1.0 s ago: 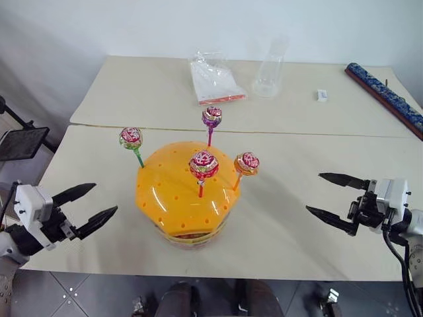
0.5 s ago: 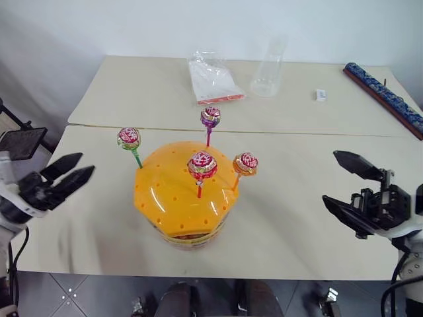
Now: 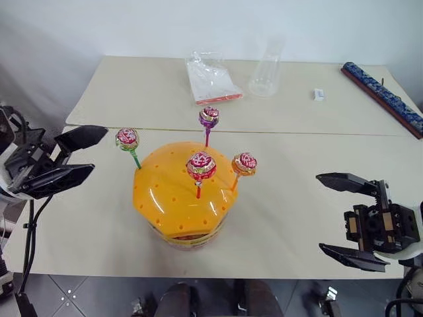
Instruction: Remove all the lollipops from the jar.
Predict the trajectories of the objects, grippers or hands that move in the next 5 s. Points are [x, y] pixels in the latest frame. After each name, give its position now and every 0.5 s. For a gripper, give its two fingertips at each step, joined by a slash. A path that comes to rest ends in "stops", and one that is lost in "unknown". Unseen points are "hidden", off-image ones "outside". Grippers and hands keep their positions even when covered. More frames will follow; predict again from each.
green lollipop: [129, 144] [133, 143] [121, 111] [90, 153] [96, 204] [99, 228] [102, 236] stops
orange lollipop: [243, 168] [246, 168] [247, 166] [233, 172] [240, 173] [237, 172] [237, 166] [237, 166] [235, 153] [325, 147] [311, 174]
red lollipop: [201, 170] [204, 170] [206, 170] [192, 179] [198, 179] [194, 179] [196, 172] [196, 172] [196, 168] [208, 172] [202, 171]
purple lollipop: [209, 123] [212, 122] [211, 120] [195, 124] [201, 123] [198, 123] [200, 120] [200, 120] [197, 119] [202, 119] [198, 119]
left gripper: [108, 129]/[95, 166] [149, 143]/[142, 169] [135, 118]/[133, 124] [95, 156]/[95, 158] [101, 177]/[100, 190] [104, 166]/[99, 192] [104, 158]/[90, 193] [99, 167]/[95, 205] [91, 170]/[79, 208] [106, 171]/[95, 211] [106, 164]/[96, 201]
right gripper: [315, 176]/[319, 244] [318, 187]/[321, 249] [330, 174]/[330, 245] [287, 182]/[297, 248] [273, 169]/[284, 225] [264, 148]/[273, 201] [240, 153]/[253, 209] [235, 155]/[245, 209] [222, 163]/[223, 169] [322, 154]/[321, 157] [296, 138]/[297, 159]

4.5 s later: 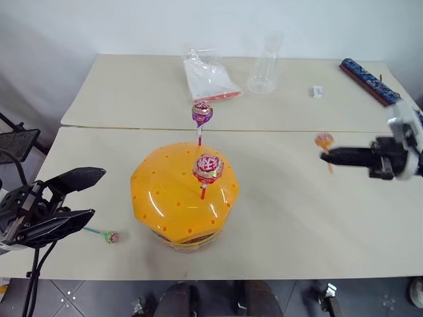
green lollipop: [105, 235] [103, 236] [102, 237] [100, 238] [102, 238] [102, 238] [98, 240] stops
orange lollipop: [325, 147] [311, 174] [297, 200] [295, 198] [295, 199] [297, 200] [291, 196] [291, 197] [296, 200] stops
red lollipop: [208, 172] [202, 171] [196, 170] [194, 170] [198, 170] [278, 101] [345, 168] [324, 191] [324, 196] [323, 195] hidden
purple lollipop: [202, 119] [198, 119] [194, 120] [192, 119] [194, 119] [194, 119] [184, 119] [184, 119] [193, 121] [188, 120] [232, 100]
left gripper: [106, 171]/[95, 211] [106, 164]/[96, 201] [106, 157]/[97, 192] [109, 164]/[102, 198] [112, 166]/[106, 199] [109, 162]/[101, 201] [108, 162]/[96, 205] [83, 165]/[74, 203] [74, 166]/[68, 199] [78, 162]/[73, 195] [84, 155]/[78, 191]
right gripper: [322, 154]/[321, 157] [296, 138]/[297, 159] [270, 123]/[274, 160] [210, 160]/[229, 210] [184, 185]/[189, 197] [261, 118]/[261, 125] [344, 174]/[342, 180] [303, 132]/[301, 159] [220, 107]/[223, 145] [181, 118]/[184, 142] [220, 109]/[220, 113]

